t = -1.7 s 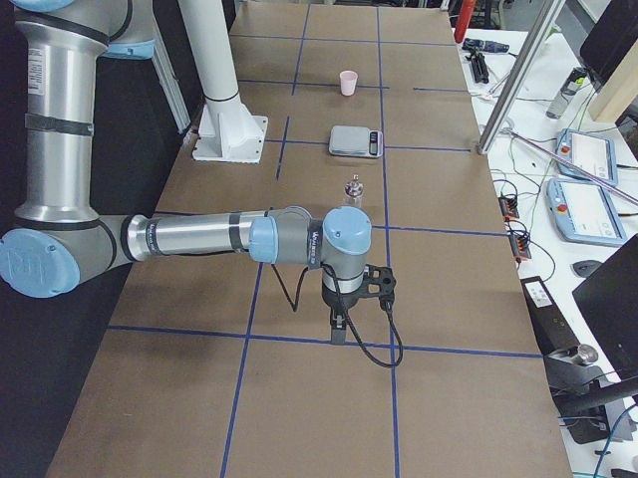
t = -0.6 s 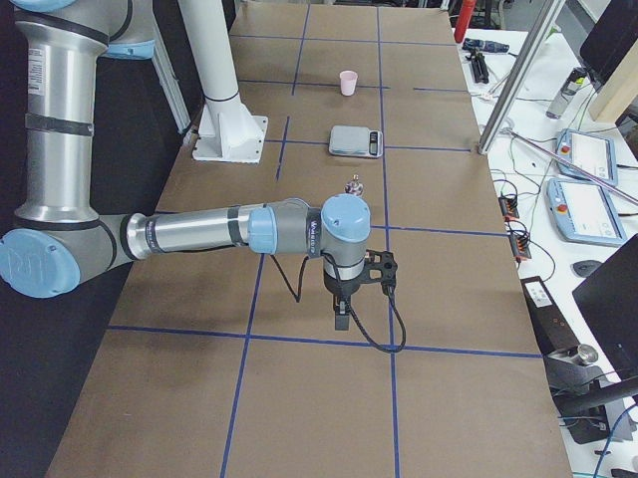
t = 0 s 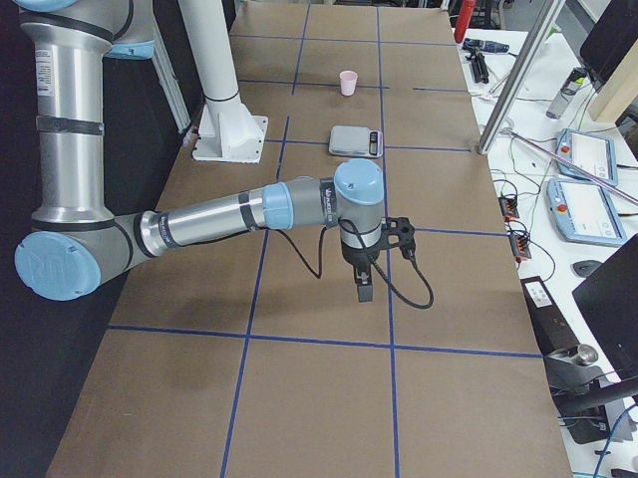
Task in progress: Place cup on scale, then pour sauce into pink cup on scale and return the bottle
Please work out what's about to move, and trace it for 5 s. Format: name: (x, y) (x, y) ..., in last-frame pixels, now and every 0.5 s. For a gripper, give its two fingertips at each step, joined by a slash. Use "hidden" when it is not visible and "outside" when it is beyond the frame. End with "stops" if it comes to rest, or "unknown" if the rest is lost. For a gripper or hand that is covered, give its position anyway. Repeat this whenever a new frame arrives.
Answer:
pink cup: (348, 83) (348, 83) (348, 83) (348, 83) (348, 83) (348, 83) (346, 84) (349, 92) (352, 100) (355, 109) (354, 118)
robot's left gripper: outside outside (390, 13)/(378, 18) (372, 45)/(364, 51) (353, 59)/(350, 68) (348, 70)/(345, 77) (347, 75)/(346, 77) (348, 75)/(348, 76) (354, 79)/(354, 79) (357, 97)/(357, 97) (355, 110)/(355, 110)

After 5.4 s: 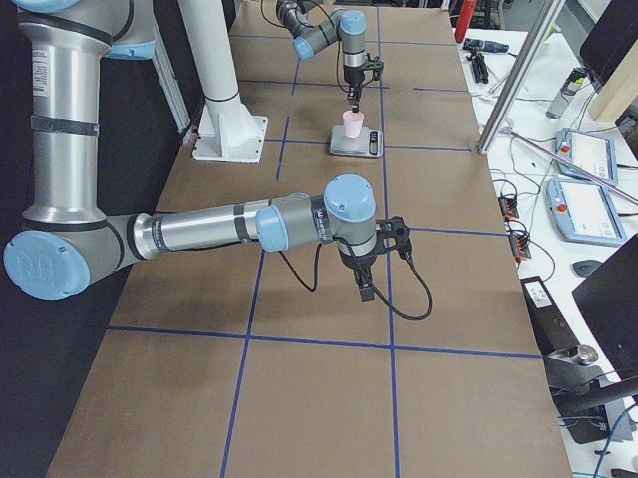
robot's left gripper: (355, 114)/(355, 114) (353, 115)/(353, 116) (355, 109)/(351, 116) (364, 81)/(357, 92) (384, 31)/(373, 44) outside outside stops
robot's right gripper: (359, 261)/(366, 294) (359, 261)/(366, 294) (359, 258)/(366, 291) (358, 234)/(365, 267) (343, 178)/(346, 209) (328, 149)/(329, 177) (318, 154)/(318, 179) (319, 172)/(319, 194) (327, 190)/(327, 211) (331, 194)/(331, 214) (336, 191)/(336, 211)

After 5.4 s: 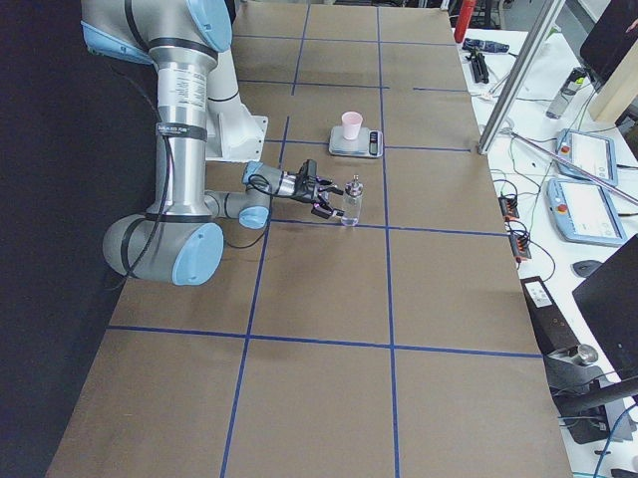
clear sauce bottle with metal spout: (351, 203) (351, 203) (352, 202) (355, 191) (359, 179) (362, 168) (363, 157) (364, 147) (363, 141) (360, 138) (359, 136)
robot's right gripper: (344, 194)/(344, 214) (355, 191)/(354, 211) (359, 194)/(358, 213) (363, 190)/(362, 204) (368, 175)/(368, 188) (370, 159)/(372, 171) (372, 147)/(376, 158) (374, 143)/(379, 146) (366, 136)/(370, 128) (364, 135)/(367, 125) (365, 135)/(368, 123)

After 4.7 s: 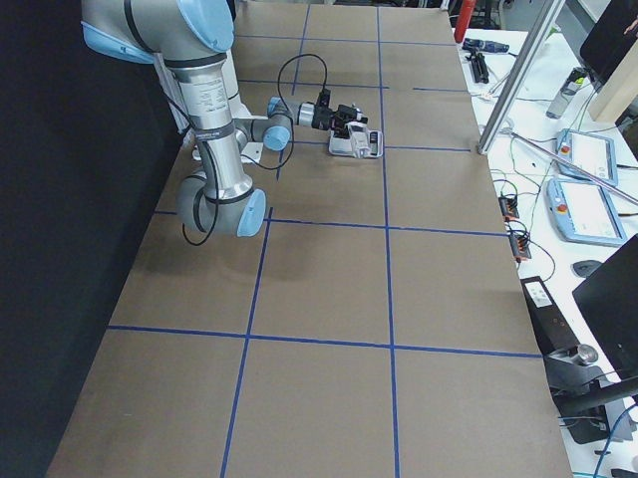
clear sauce bottle with metal spout: (359, 136) (359, 136) (360, 136) (360, 135) (360, 135) (360, 135) (360, 135) (360, 133) (361, 129) (359, 123) (357, 125)
robot's right gripper: (364, 134)/(367, 122) (365, 138)/(368, 125) (366, 137)/(369, 123) (366, 136)/(368, 122) (366, 136)/(368, 122) (366, 136)/(368, 122) (366, 136)/(368, 122) (366, 134)/(368, 121) (366, 128)/(368, 117) (365, 118)/(369, 112) (363, 117)/(367, 119)

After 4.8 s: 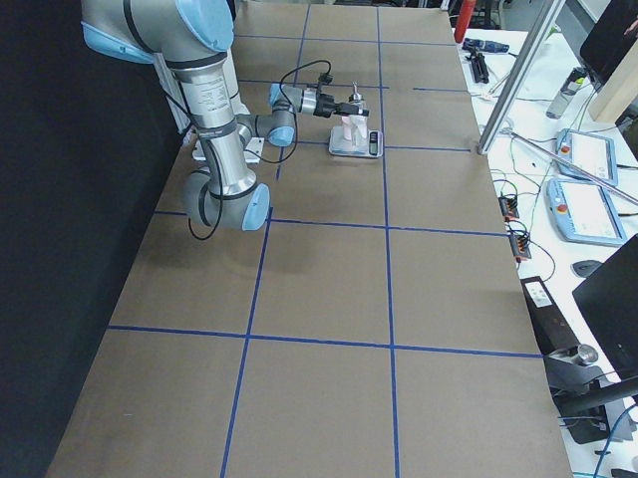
clear sauce bottle with metal spout: (358, 118) (357, 135) (356, 151) (355, 168) (352, 189) (351, 195) (351, 199) stops
robot's right gripper: (363, 116)/(368, 115) (364, 118)/(368, 124) (364, 136)/(367, 145) (364, 160)/(365, 172) (362, 182)/(361, 195) (362, 186)/(360, 199) (361, 191)/(360, 204) (361, 191)/(360, 204) (360, 187)/(358, 206) (360, 187)/(358, 206) (360, 192)/(357, 210)

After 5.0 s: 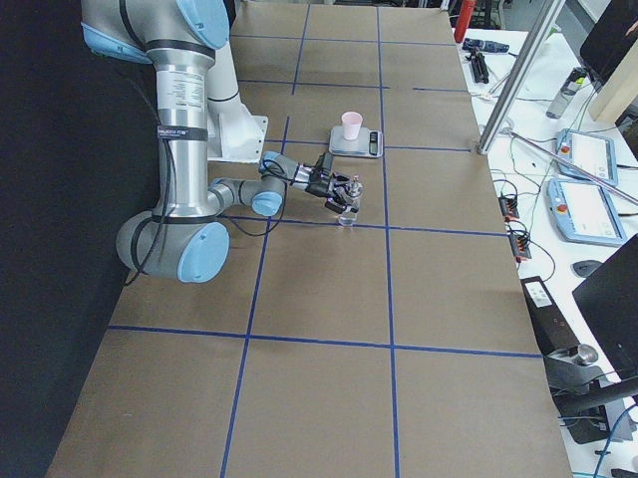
robot's right gripper: (360, 192)/(358, 210) (357, 190)/(355, 209) (352, 189)/(350, 208) (344, 187)/(343, 207) (335, 187)/(335, 207) (328, 195)/(328, 217) (326, 208)/(326, 229) (330, 223)/(330, 244) (341, 235)/(342, 252) (355, 259)/(359, 265) (376, 288)/(381, 287)

